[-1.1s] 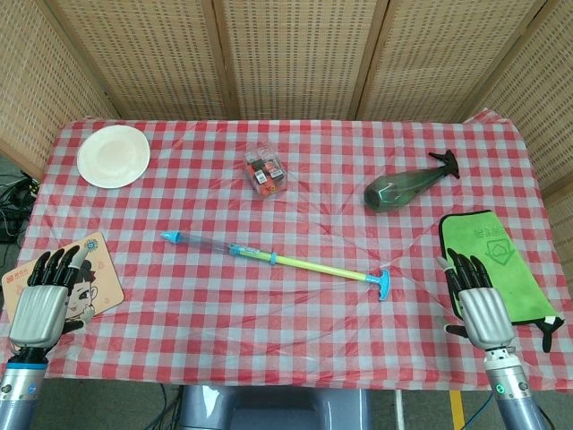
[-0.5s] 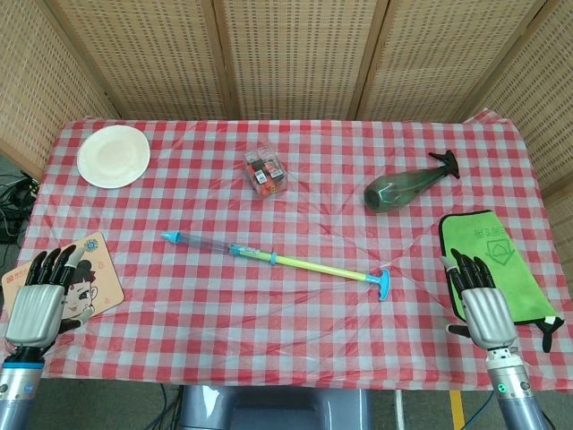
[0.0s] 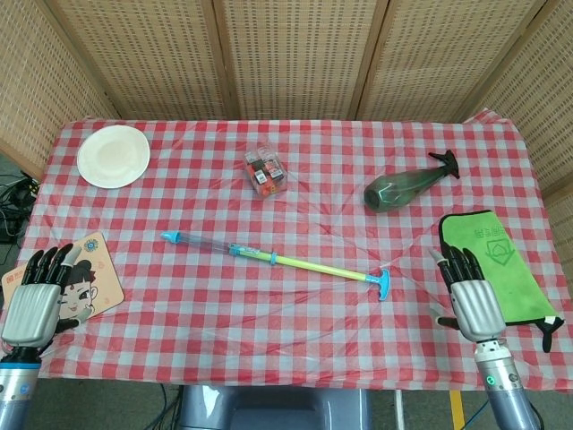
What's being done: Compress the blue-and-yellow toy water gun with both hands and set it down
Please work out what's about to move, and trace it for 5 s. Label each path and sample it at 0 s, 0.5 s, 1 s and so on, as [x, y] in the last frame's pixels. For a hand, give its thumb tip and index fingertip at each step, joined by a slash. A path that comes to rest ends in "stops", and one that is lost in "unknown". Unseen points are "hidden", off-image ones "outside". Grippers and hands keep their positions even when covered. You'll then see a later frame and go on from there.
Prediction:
blue-and-yellow toy water gun: [275, 259] [275, 259] [275, 259] [275, 259] [273, 260] [269, 261] [255, 251] [260, 240] [269, 225] [269, 212] [267, 214]
left robot hand: [89, 310]/[79, 246] [84, 309]/[73, 244] [81, 306]/[69, 241] [82, 307]/[72, 241] [82, 307]/[73, 241] [82, 306]/[73, 241] [80, 298]/[71, 229] [90, 267]/[86, 197] [109, 235]/[110, 170] [117, 225]/[125, 171] [125, 217]/[131, 175]
right robot hand: [432, 312]/[432, 251] [399, 281]/[398, 254] [367, 284]/[367, 262] [361, 285]/[361, 267] [364, 286]/[365, 269] [364, 285]/[365, 269] [362, 276]/[361, 260] [365, 260]/[364, 244] [367, 248]/[368, 232] [369, 239]/[371, 223] [373, 240]/[373, 223]

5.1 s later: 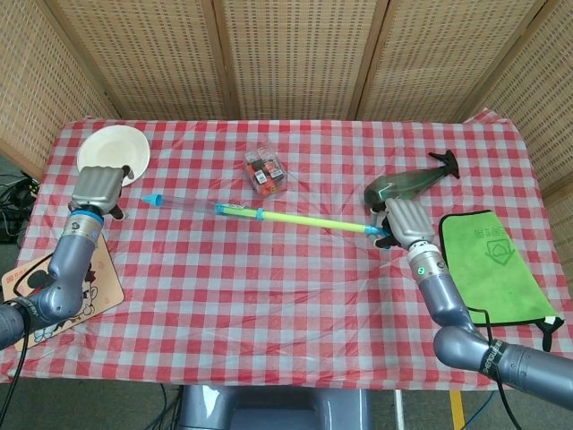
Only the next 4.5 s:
blue-and-yellow toy water gun: [267, 215] [269, 216] [267, 219] [268, 221] [270, 225] [273, 232] [274, 238] [279, 245] [288, 255] [287, 261]
left robot hand: [126, 215]/[132, 176] [133, 216]/[141, 188] [149, 216]/[155, 189] [158, 218]/[165, 197] [167, 222]/[173, 204] [184, 231]/[188, 213] [196, 239]/[202, 220] [198, 246]/[206, 220] [188, 257]/[200, 212] [176, 264]/[193, 207]
right robot hand: [373, 241]/[373, 224] [376, 242]/[376, 226] [375, 244]/[375, 228] [374, 246]/[374, 230] [370, 248]/[370, 232] [362, 252]/[361, 236] [353, 259]/[351, 243] [352, 262]/[348, 240] [366, 267]/[358, 225] [375, 271]/[367, 213]

